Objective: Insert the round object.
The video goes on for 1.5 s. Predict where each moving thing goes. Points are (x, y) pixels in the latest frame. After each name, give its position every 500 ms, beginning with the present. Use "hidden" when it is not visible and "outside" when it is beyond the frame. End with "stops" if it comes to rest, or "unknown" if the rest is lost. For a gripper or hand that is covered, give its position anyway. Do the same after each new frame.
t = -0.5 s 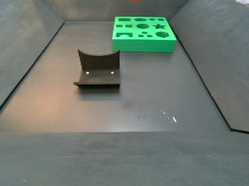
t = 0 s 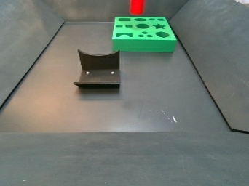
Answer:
red cylinder peg: (137, 7) (139, 10) (144, 13) (145, 13)

